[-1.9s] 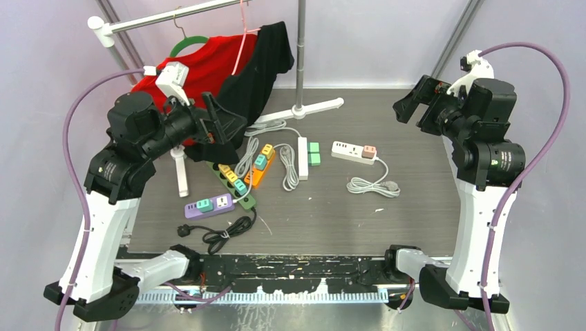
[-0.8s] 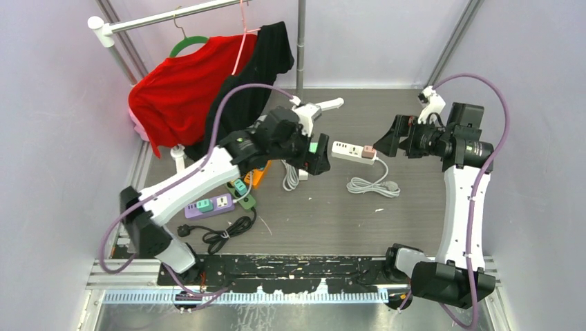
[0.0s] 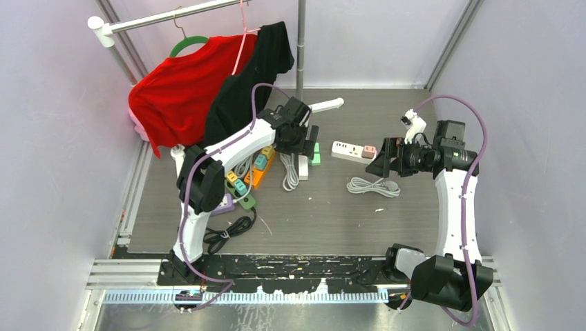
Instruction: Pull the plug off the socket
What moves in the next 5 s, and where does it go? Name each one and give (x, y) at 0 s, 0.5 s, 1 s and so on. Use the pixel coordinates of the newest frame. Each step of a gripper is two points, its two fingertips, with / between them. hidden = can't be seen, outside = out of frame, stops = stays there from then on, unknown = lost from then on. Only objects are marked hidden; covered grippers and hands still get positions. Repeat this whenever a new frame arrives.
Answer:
white power strip: (303, 158) (303, 158) (303, 158) (303, 158) (307, 165) (321, 169) (325, 175) (328, 180) (326, 179) (326, 188) (338, 205)
green plug: (314, 159) (314, 159) (315, 160) (316, 160) (319, 170) (335, 171) (338, 175) (341, 180) (339, 180) (338, 186) (342, 198)
green plug: (314, 148) (314, 148) (316, 149) (317, 149) (322, 159) (340, 162) (343, 166) (345, 170) (343, 168) (338, 172) (332, 190)
robot's left gripper: (293, 155)/(313, 158) (294, 163)/(311, 165) (297, 169)/(310, 170) (300, 171)/(309, 172) (300, 176)/(308, 178) (313, 178)/(319, 178) (317, 183)/(323, 181) (321, 190)/(327, 189) (319, 190)/(326, 189) (308, 186)/(323, 180) (296, 177)/(309, 177)
robot's right gripper: (367, 169)/(387, 166) (364, 169)/(382, 169) (363, 169)/(381, 169) (362, 168)/(380, 168) (358, 178)/(372, 170) (351, 157)/(365, 160) (345, 167)/(355, 182) (338, 166)/(345, 175) (335, 172)/(340, 177) (332, 178)/(337, 180) (335, 196)/(338, 190)

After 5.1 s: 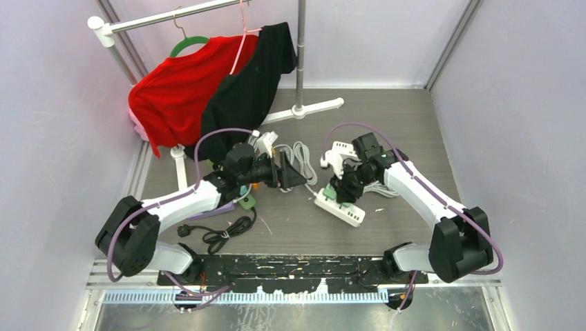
white power strip: (340, 208) (350, 214) (349, 216) (349, 216) (349, 216) (349, 217) (349, 217) (349, 217) (349, 218) (350, 220) (350, 223)
green plug: (342, 200) (348, 206) hidden (351, 208) (351, 208) (351, 208) (351, 208) (350, 208) (349, 210) stops
green plug: (331, 193) (335, 202) hidden (337, 206) (337, 206) (338, 206) (338, 206) (337, 206) (337, 208) stops
robot's left gripper: (294, 178)/(306, 180) (281, 188)/(296, 204) (292, 191)/(303, 213) (314, 188)/(320, 213) (330, 194)/(331, 217) (337, 198)/(337, 214) (339, 204)/(339, 210) (338, 205)/(338, 211) (337, 207)/(337, 213) stops
robot's right gripper: (338, 201)/(340, 194) (346, 214)/(344, 202) (348, 217)/(351, 198) (353, 219)/(357, 190) (350, 221)/(352, 199) (350, 215)/(351, 201) (349, 213)/(349, 204) (347, 212)/(348, 204) (347, 213)/(347, 205) stops

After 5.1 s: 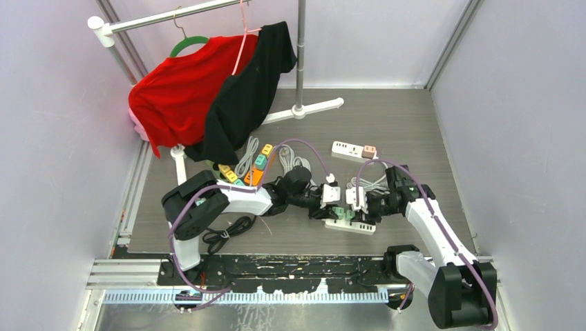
green plug: (350, 214) (355, 199) (376, 186) (397, 174) (413, 162) (412, 156) (412, 155) hidden (412, 155) stops
robot's left gripper: (338, 211)/(338, 218) (334, 208)/(335, 220) (328, 193)/(334, 215) (310, 179)/(323, 197) (301, 174)/(317, 187) (294, 161)/(313, 175) (293, 173)/(308, 191) (300, 187)/(309, 212) (310, 207)/(316, 231) (316, 205)/(321, 230) (322, 204)/(326, 229)
robot's right gripper: (350, 219)/(350, 211) (353, 204)/(356, 196) (362, 178)/(368, 176) (403, 154)/(409, 157) (407, 159)/(415, 164) (412, 154)/(428, 159) (391, 169)/(405, 153) (352, 222)/(346, 197) (337, 220)/(334, 202) (336, 220)/(336, 205) (333, 216)/(333, 207)

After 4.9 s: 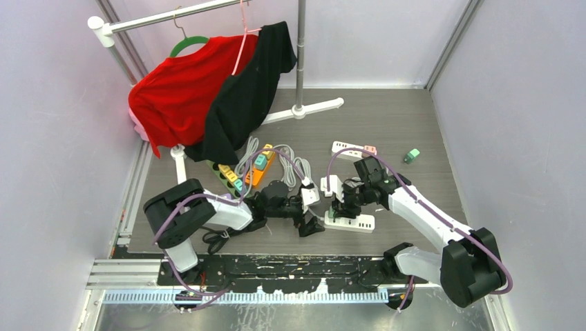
green plug: (336, 213) (336, 212) (334, 212) (332, 211) (332, 210) (331, 208) (331, 209) (331, 211) (330, 207) (334, 208) (368, 184)
robot's left gripper: (320, 205)/(325, 229) (324, 206)/(329, 230) (328, 207)/(332, 230) (328, 209)/(331, 229) (328, 216)/(330, 228) stops
robot's right gripper: (334, 215)/(333, 207) (335, 215)/(335, 207) (333, 216)/(333, 207) (332, 215)/(332, 207) (331, 215)/(331, 207) (332, 212)/(332, 204) (326, 209)/(327, 201) (331, 216)/(331, 208) (330, 207)/(331, 200) (333, 211)/(333, 203) (362, 184)/(367, 179)

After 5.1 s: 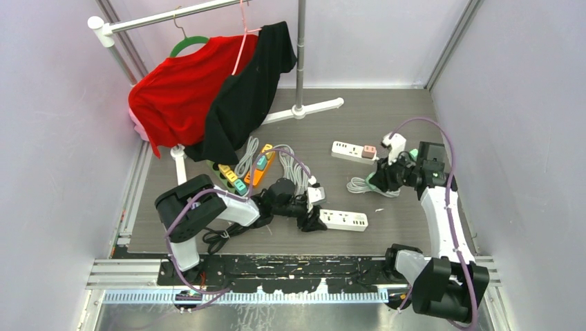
white power strip: (343, 220) (341, 220) (340, 219) (340, 219) (340, 218) (341, 216) (342, 212) (345, 208) (348, 207) (349, 206) (351, 200)
green plug: (373, 180) (404, 171) (411, 165) (412, 167) (413, 169) (416, 169) hidden hidden hidden hidden hidden
robot's left gripper: (324, 214)/(327, 226) (323, 213)/(325, 225) (322, 213)/(324, 225) (322, 213)/(324, 224) (322, 212)/(324, 224) (322, 210)/(324, 222) (324, 205)/(326, 218) (327, 201)/(329, 214) (329, 202)/(330, 216) (330, 200)/(331, 214) (329, 198)/(332, 212)
robot's right gripper: (370, 181)/(376, 177) (405, 168)/(413, 167) (408, 161)/(415, 161) (408, 164)/(416, 164) (410, 164)/(422, 165) (403, 162)/(416, 158) (368, 197)/(368, 171) (349, 220)/(344, 193) (344, 218)/(340, 192) (343, 215)/(340, 195) (342, 211)/(340, 196)

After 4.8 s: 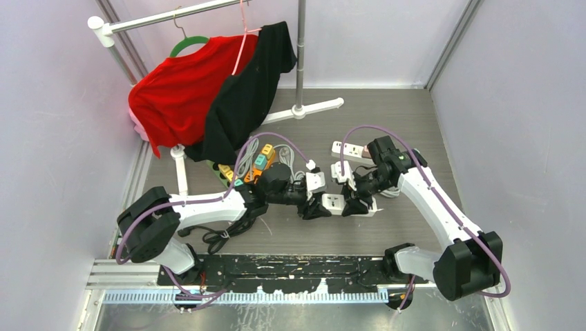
white power strip: (350, 206) (353, 190) (360, 153) (383, 115) (407, 101) (406, 115) (396, 126) (397, 130) stops
robot's left gripper: (330, 200)/(332, 213) (324, 174)/(333, 202) (309, 162)/(323, 190) (304, 168)/(318, 195) (302, 170)/(316, 196) (302, 172)/(316, 197) (302, 172)/(316, 197) (302, 171)/(316, 196) (303, 169)/(318, 194) stops
robot's right gripper: (342, 213)/(340, 200) (343, 199)/(344, 185) (349, 157)/(356, 144) (371, 114)/(382, 105) (396, 98)/(409, 93) (397, 112)/(410, 111) (388, 125)/(401, 125) (384, 126)/(404, 125) (386, 116)/(409, 114) (371, 120)/(386, 112) (359, 148)/(368, 131)

